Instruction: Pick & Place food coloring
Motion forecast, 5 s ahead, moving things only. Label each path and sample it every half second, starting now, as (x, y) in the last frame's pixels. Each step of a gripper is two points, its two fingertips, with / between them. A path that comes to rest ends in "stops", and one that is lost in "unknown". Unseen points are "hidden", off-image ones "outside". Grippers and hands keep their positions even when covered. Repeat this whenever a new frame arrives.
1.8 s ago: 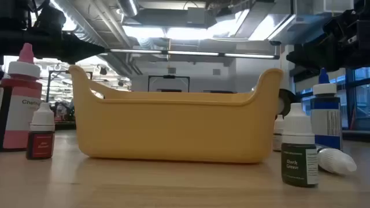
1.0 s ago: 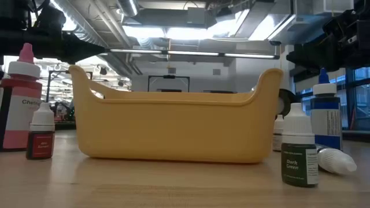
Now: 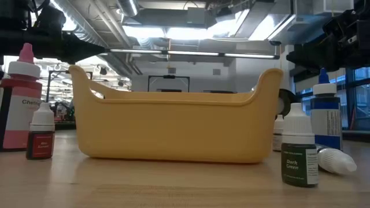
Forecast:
robot's left gripper: (105, 50)/(105, 50) (105, 50)/(105, 50) (105, 50)/(105, 50) (105, 48)/(105, 48) (104, 46)/(104, 42) (104, 48)/(105, 37) (123, 63)/(128, 59) (137, 79)/(145, 77) (132, 94)/(140, 93) (129, 102)/(137, 102) (127, 103)/(134, 103)

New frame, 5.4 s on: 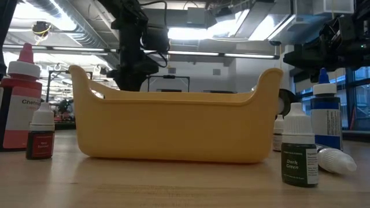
purple food coloring bottle: hidden (168, 57) (160, 58) (142, 77) (140, 96) (139, 100) (138, 102) stops
robot's left gripper: (129, 102)/(133, 102) (163, 45)/(163, 40) (156, 23)/(154, 16) (143, 60)/(140, 55) (140, 84)/(137, 81) (141, 83)/(137, 80) (137, 83)/(131, 78) (119, 23)/(114, 5) (79, 14)/outside (90, 44)/(79, 31) (88, 40)/(74, 20)

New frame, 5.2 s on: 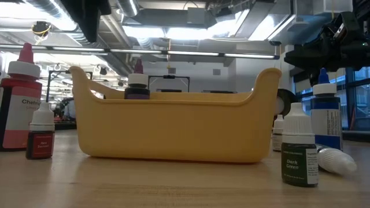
pink food coloring bottle: (20, 102) (19, 102) (18, 102) (17, 102) (18, 102) (27, 74) (90, 32) (124, 28) (128, 50) (132, 73) (128, 81)
robot's left gripper: (91, 41)/(77, 22) (52, 29)/outside (42, 57)/(28, 41) (23, 84)/(13, 79) (19, 83)/(13, 78) (20, 71)/(14, 66) (89, 10)/outside (123, 18)/(120, 8) (123, 53)/(120, 48) (129, 55)/(129, 50) (125, 64)/(124, 59)

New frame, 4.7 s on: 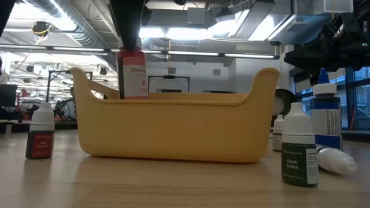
pink food coloring bottle: (132, 73) (127, 86) (124, 97) (123, 101) stops
robot's left gripper: (129, 55)/(129, 50) (122, 76)/(120, 73) (124, 77)/(123, 75) (118, 61)/(116, 57) outside outside (33, 19)/(35, 6) outside outside outside outside

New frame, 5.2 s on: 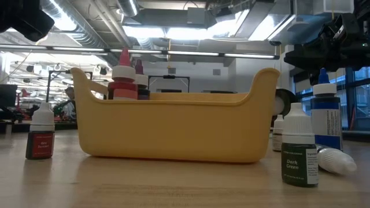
orange food coloring bottle: hidden (35, 51) (108, 13) (103, 18) (105, 35) (111, 52) (102, 73) (106, 74) (109, 81) (112, 94) (112, 97)
robot's left gripper: outside outside outside outside (106, 26)/(105, 16) (109, 40)/(109, 32) (110, 57)/(109, 51) (110, 57)/(110, 51) (115, 59)/(116, 51) (107, 74)/(106, 68) (101, 73)/(99, 63)

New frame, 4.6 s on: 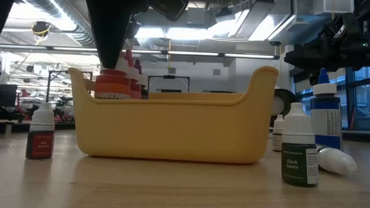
small dark dropper bottle: hidden hidden hidden hidden hidden hidden hidden hidden hidden (166, 76) (204, 51)
robot's left gripper: (108, 74)/(107, 68) (98, 71)/(96, 61) (118, 16)/(118, 4) (144, 14)/(146, 8) (157, 65)/(154, 60) (153, 89)/(148, 87) (149, 106)/(143, 106) (147, 131)/(141, 132) (150, 129)/(146, 130) (161, 97)/(159, 97) (205, 41)/(204, 39)

